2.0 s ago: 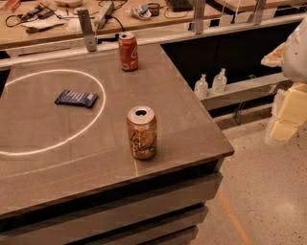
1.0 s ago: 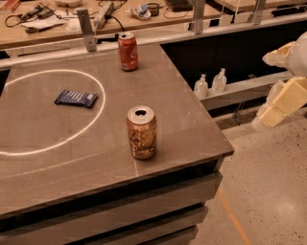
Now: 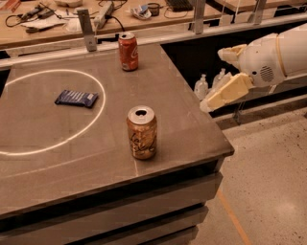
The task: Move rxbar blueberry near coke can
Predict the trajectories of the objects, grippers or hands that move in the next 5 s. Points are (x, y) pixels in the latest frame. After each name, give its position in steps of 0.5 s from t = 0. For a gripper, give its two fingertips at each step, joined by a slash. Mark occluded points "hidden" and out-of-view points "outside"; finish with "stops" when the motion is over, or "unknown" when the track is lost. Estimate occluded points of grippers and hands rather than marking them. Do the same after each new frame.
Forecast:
robot gripper: (203, 108)/(219, 53) (195, 109)/(212, 56) (184, 111)/(197, 59) (170, 112)/(178, 62) (153, 113)/(160, 63) (136, 114)/(145, 63) (122, 114)/(132, 66) (112, 117)/(121, 67) (105, 117)/(115, 69) (101, 118)/(112, 70) (97, 118)/(110, 72)

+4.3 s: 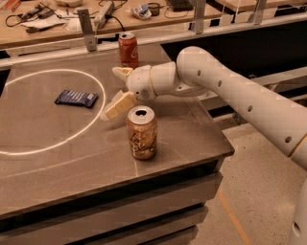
robot gripper: (102, 118)/(113, 70) (98, 118)/(111, 71) (94, 118)/(108, 73) (89, 119)/(105, 75) (84, 120)/(102, 76) (79, 120)/(97, 78) (72, 115)/(89, 80) (73, 103)/(79, 89) (71, 97)/(74, 91) (69, 96)/(73, 88) (67, 104)/(78, 83)

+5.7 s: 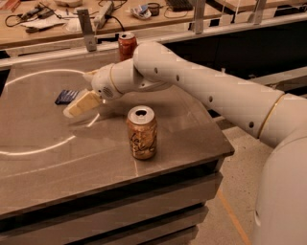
blue rxbar snack bar: (77, 98) (77, 98) (77, 98) (76, 99) (73, 100) (76, 98) (86, 94) (103, 89) (116, 84) (123, 81) (125, 80)
robot gripper: (65, 113)/(84, 76) (68, 118)/(92, 72) (70, 119)/(94, 74) (71, 113)/(87, 81) (73, 103)/(80, 90) (76, 99)/(80, 90) (85, 93)/(89, 87) (101, 86)/(105, 82) (113, 80)/(117, 76) (119, 77)/(122, 73) (121, 76)/(124, 71)

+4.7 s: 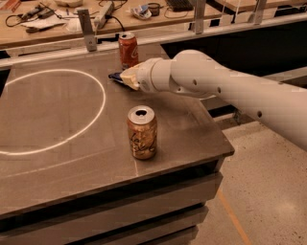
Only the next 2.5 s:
robot gripper: (121, 76)/(124, 72) (121, 75)/(125, 71) (121, 76)/(125, 71) (118, 82)/(133, 68) (124, 90)/(154, 62) (130, 95)/(172, 57)

